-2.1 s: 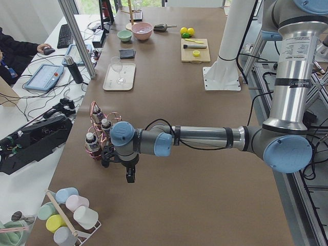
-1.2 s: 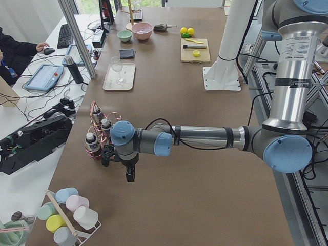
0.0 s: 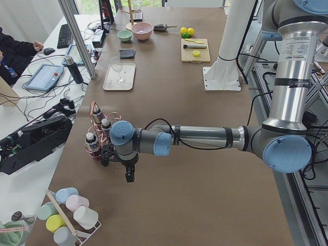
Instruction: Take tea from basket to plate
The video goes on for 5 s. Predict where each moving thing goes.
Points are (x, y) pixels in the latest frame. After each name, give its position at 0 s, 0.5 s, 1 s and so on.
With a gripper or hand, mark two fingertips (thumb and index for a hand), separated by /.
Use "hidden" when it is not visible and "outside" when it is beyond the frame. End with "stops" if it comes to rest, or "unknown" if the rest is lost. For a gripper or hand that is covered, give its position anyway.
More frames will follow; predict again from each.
seated person's hand: (39, 49)/(43, 47) (23, 53)/(24, 53) (6, 57)/(4, 59) (8, 65)/(10, 67) (9, 67)/(12, 69) (10, 67)/(13, 70) (10, 68)/(14, 72) (10, 68)/(14, 72) (10, 68)/(14, 73) (9, 68)/(12, 74) (9, 68)/(11, 74)
robot's left gripper: (132, 179)/(133, 160) (131, 178)/(133, 160) (131, 178)/(133, 160) (131, 178)/(133, 160) (131, 178)/(132, 160) (131, 177)/(132, 159) (131, 177)/(132, 159) (131, 178)/(132, 160) (132, 178)/(133, 160) (130, 174)/(132, 156) (118, 162)/(128, 147)

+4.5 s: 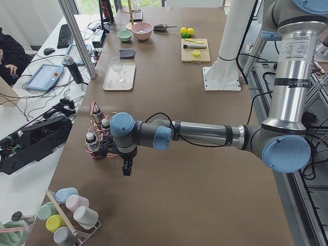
copper wire basket: (105, 134) (105, 134) (105, 134) (105, 134) (105, 134) (105, 134) (107, 133) (110, 129) (124, 114) (140, 97) (153, 85)
tea bottle with white cap: (99, 117) hidden hidden hidden (99, 117) (99, 117) (100, 117) (102, 115) (115, 101) (131, 85) (144, 74)
tea bottle with white cap: (94, 146) (94, 146) (94, 146) (94, 146) (94, 146) (94, 146) (95, 144) (98, 141) (113, 126) (130, 109) (145, 97)
tea bottle with white cap: (110, 131) (110, 131) (110, 131) (110, 131) (110, 131) (110, 131) (112, 129) (115, 124) (129, 110) (146, 94) (159, 83)
seated person's hand: (9, 68)/(12, 74) (9, 68)/(11, 74) (8, 68)/(11, 73) (8, 68)/(11, 73) (9, 68)/(11, 73) (9, 68)/(11, 73) (9, 68)/(11, 73) (9, 68)/(11, 73) (6, 63)/(9, 66) (3, 57)/(5, 57) (1, 53)/(4, 52)
robot's left gripper: (129, 173)/(132, 155) (117, 161)/(127, 146) (101, 135)/(119, 127) (89, 114)/(109, 112) (82, 108)/(100, 107) (84, 111)/(100, 110) (91, 113)/(95, 112) (92, 107)/(97, 107) (102, 86)/(107, 86) (124, 66)/(128, 65) (145, 61)/(149, 60)
robot's right gripper: outside outside outside outside outside outside outside outside outside (165, 1)/outside (164, 5)/(162, 1)

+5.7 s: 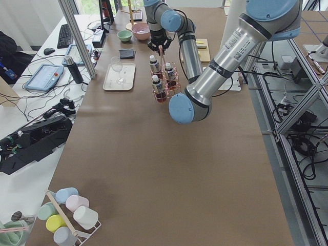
copper wire basket: (166, 79) (166, 75) (166, 70) stops
tea bottle with white cap: (156, 68) (156, 63) (157, 59) (157, 59) (157, 59) (157, 59) (157, 59) (158, 59) (158, 58) (152, 49) (146, 40)
tea bottle with white cap: (159, 89) (159, 83) (159, 78) stops
tea bottle with white cap: (171, 76) (171, 71) (171, 66) stops
robot's left gripper: (160, 56)/(163, 55) (162, 48)/(166, 47) (161, 46)/(164, 45) (161, 46)/(165, 46) (160, 48)/(163, 47) stops
robot's right gripper: (158, 14)/(158, 10) (155, 20)/(156, 17) (155, 29)/(157, 25) (154, 35)/(157, 31) (151, 40)/(156, 36) (149, 46)/(154, 42) (151, 50)/(156, 46) (153, 52)/(157, 49) (155, 51)/(157, 49) (154, 39)/(156, 37) (148, 25)/(150, 24)

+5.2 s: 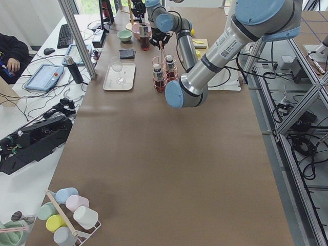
copper wire basket: (165, 71) (165, 71) (165, 71) (165, 71) (163, 73) (160, 76) (157, 80) (149, 91) (134, 108) (113, 126) (109, 129)
tea bottle with white cap: (144, 36) (131, 42) (127, 48) (123, 55) (122, 58) (122, 58) (122, 59) hidden hidden hidden hidden
tea bottle with white cap: (159, 78) (159, 78) (159, 78) (159, 78) (157, 81) (154, 85) (151, 90) (141, 103) (123, 120) (99, 135) (95, 139)
tea bottle with white cap: (170, 68) (170, 68) (170, 68) (170, 68) (168, 69) (165, 73) (162, 76) (154, 88) (139, 106) (119, 122) (114, 126)
seated person's hand: (7, 67)/(10, 71) (20, 65)/(23, 69) (22, 64)/(25, 68) (24, 64)/(27, 68) (24, 64)/(27, 67) (23, 64)/(26, 67) (22, 64)/(26, 67) (16, 59)/(19, 62) (7, 52)/(9, 56) (1, 49)/(4, 51) (1, 48)/(4, 51)
robot's left gripper: (160, 50)/(163, 50) (160, 50)/(163, 50) (160, 50)/(163, 50) (160, 50)/(163, 50) (160, 49)/(163, 48) (157, 45)/(160, 45) (153, 52)/(157, 52) (142, 65)/(146, 65) (126, 83)/(130, 83) (104, 101)/(109, 101) (94, 111)/(98, 112)
robot's right gripper: (143, 24)/(145, 22) (128, 29)/(130, 28) (121, 40)/(123, 38) (120, 46)/(121, 44) (120, 48)/(121, 46) (121, 50)/(122, 48) (118, 45)/(121, 41) (126, 32)/(130, 27) (148, 14)/(150, 9) outside outside

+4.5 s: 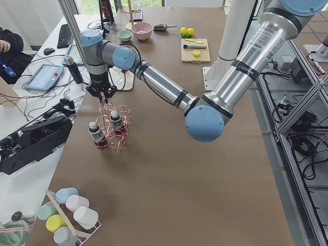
copper wire basket: (112, 127) (109, 129) stops
tea bottle with white cap: (98, 135) (95, 139) stops
tea bottle with white cap: (118, 123) (114, 126) stops
seated person's hand: (1, 49)/(4, 51) (1, 48)/(5, 51) (2, 48)/(5, 50) (3, 47)/(6, 50) (18, 57)/(21, 61) outside outside outside outside outside outside
robot's left gripper: (103, 102)/(108, 102) (93, 112)/(98, 112) (85, 110)/(96, 111) (79, 106)/(98, 108) (82, 112)/(101, 107) (79, 118)/(92, 104) (99, 153)/(100, 134) (120, 178)/(118, 158) (127, 177)/(127, 160) (128, 172)/(127, 154) (131, 176)/(132, 158)

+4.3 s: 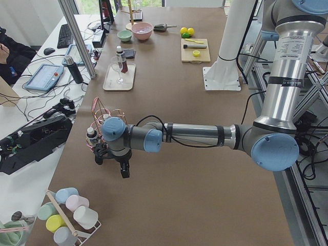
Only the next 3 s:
robot's left gripper: (127, 175)/(127, 157) (130, 172)/(131, 154) (132, 180)/(132, 162) stops

